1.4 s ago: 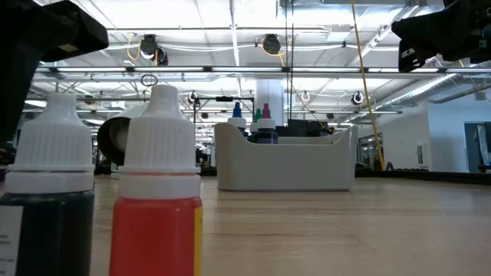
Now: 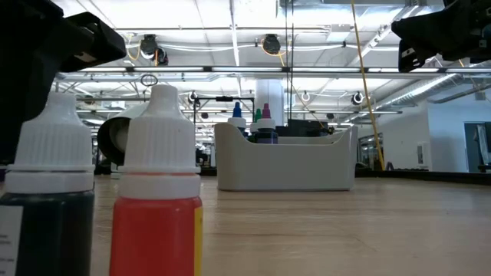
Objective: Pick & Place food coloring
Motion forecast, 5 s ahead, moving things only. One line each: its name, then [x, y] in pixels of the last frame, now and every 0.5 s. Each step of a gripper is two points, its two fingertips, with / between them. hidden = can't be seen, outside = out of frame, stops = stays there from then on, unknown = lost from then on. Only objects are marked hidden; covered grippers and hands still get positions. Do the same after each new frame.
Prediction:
dark food coloring bottle: hidden hidden hidden hidden [187, 38] [254, 64] [311, 94] [317, 128] hidden hidden hidden
robot's left gripper: [29, 168]/outside [18, 195]/outside outside outside [244, 40]/[240, 33] [313, 55]/[314, 54] [315, 96]/[316, 96] [321, 127]/[323, 127] [317, 157]/[318, 159] [316, 161]/[316, 163] [307, 166]/[309, 169]

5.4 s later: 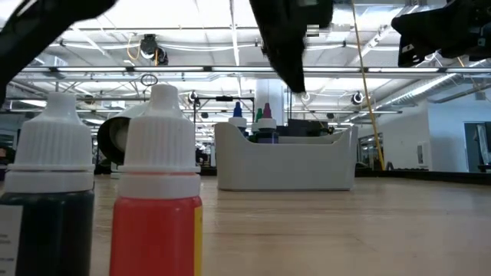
robot's left gripper: [301, 97]/[304, 99] outside outside outside outside [117, 22]/[117, 22] [125, 29]/[125, 29] [141, 48]/[140, 47] [147, 49]/[145, 47] [145, 54]/[144, 52] [144, 57]/[143, 56]
robot's right gripper: [393, 30]/[393, 30] [393, 30]/[393, 30] [393, 30]/[393, 30] [392, 34]/[392, 34] [390, 45]/[390, 45] [377, 58]/[377, 58] [319, 46]/[319, 46] [256, 3]/[256, 4] [170, 12]/[170, 12] outside/[173, 15] outside

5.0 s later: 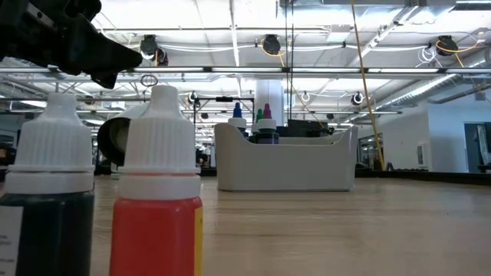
robot's left gripper: [144, 57]/[143, 56] [139, 62]/[137, 60] [143, 34]/[143, 34] outside outside [30, 33]/outside outside outside outside outside outside
robot's right gripper: outside outside [409, 9]/[409, 9] stops

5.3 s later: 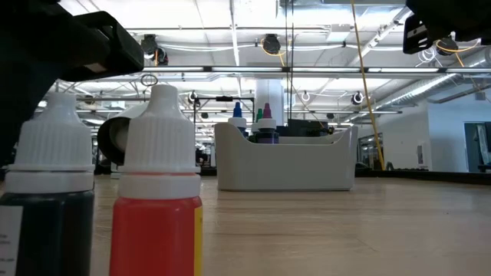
dark food coloring bottle: hidden hidden hidden [279, 55] [316, 117] [318, 139] hidden hidden hidden hidden hidden
robot's left gripper: outside outside outside [287, 63]/[287, 58] [316, 115]/[317, 115] [318, 147]/[319, 147] [310, 173]/[311, 174] [311, 154]/[311, 158] outside outside outside

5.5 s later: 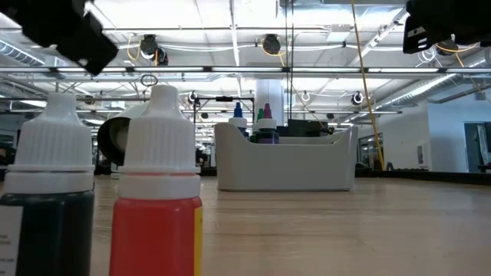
robot's left gripper: [119, 57]/[119, 56] [154, 47]/[153, 46] [151, 67]/[150, 66] [129, 109]/[125, 108] stops
robot's right gripper: [409, 14]/[409, 14] [407, 20]/[407, 20] outside outside outside/[126, 0] outside/[135, 66] [118, 129]/[167, 164] [155, 209]/[188, 205] [153, 205]/[190, 205] outside outside/[148, 267]

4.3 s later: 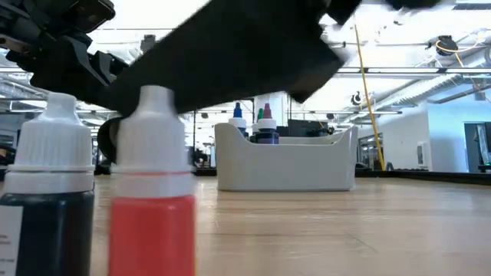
red food coloring bottle: [153, 192] [153, 192] [154, 192] [162, 193] [179, 195] [208, 190] [237, 186] [268, 172] [309, 117] [314, 123] [310, 141]
robot's right gripper: [59, 154]/[140, 180] outside/[152, 270] outside/[148, 250] [120, 246]/[143, 239] [125, 266]/[155, 251] outside/[162, 248] outside/[164, 255] [264, 111]/[257, 117] [306, 92]/[307, 92] [300, 144]/[302, 144] [304, 150]/[305, 150]

